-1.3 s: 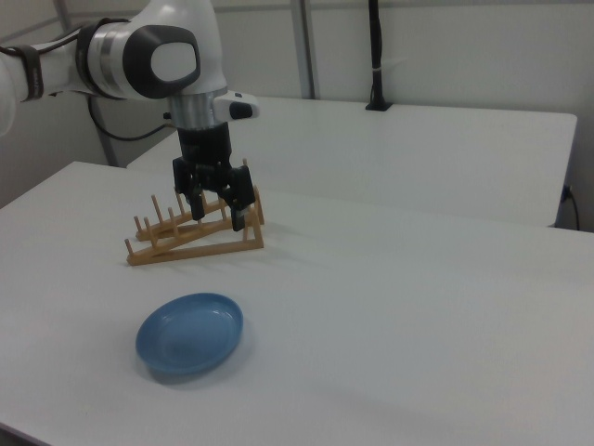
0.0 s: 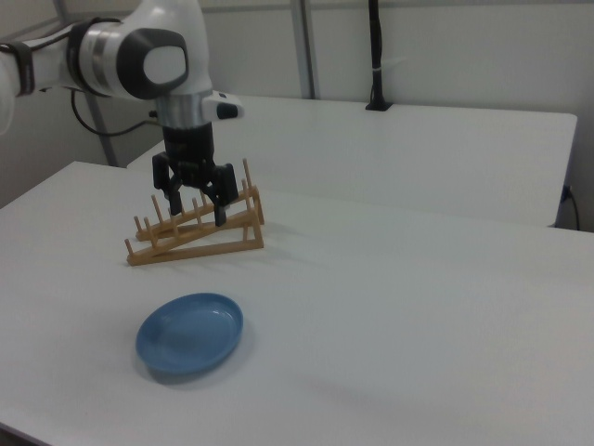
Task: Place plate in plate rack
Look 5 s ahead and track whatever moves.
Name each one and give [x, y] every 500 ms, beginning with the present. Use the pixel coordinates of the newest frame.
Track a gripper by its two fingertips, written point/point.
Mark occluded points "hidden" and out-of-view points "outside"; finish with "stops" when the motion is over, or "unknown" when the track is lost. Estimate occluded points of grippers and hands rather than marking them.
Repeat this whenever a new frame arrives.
blue plate: [189, 334] [188, 330] [186, 327] [185, 325] [186, 328] [187, 330] [187, 332] [187, 332] [187, 320] [188, 267] [189, 206]
gripper: [220, 224]/[180, 215] [236, 264]/[196, 255] [260, 299]/[229, 294] [258, 315]/[234, 313] [258, 313]/[233, 311] [261, 306]/[233, 304] [261, 308]/[224, 306] [252, 321]/[225, 319] [241, 321]/[235, 321] [223, 288]/[220, 288] [221, 218]/[218, 218]

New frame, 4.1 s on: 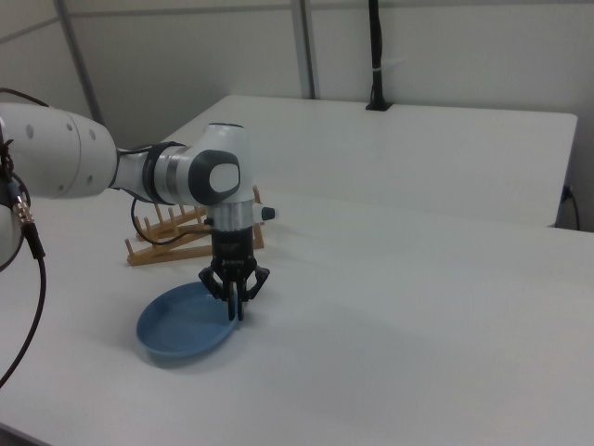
blue plate: [187, 319] [188, 258] [189, 197] [194, 166] [203, 161] [213, 156] [216, 159] [214, 170] [213, 181] stops
gripper: [241, 320]/[234, 320] [220, 278]/[217, 278] [222, 203]/[220, 203] [228, 131]/[226, 131] [211, 126]/[210, 127] [222, 131]/[221, 132] [221, 146]/[220, 147] [216, 158]/[214, 159] [219, 160]/[205, 169] [196, 156]/[171, 156] [181, 180]/[148, 173]

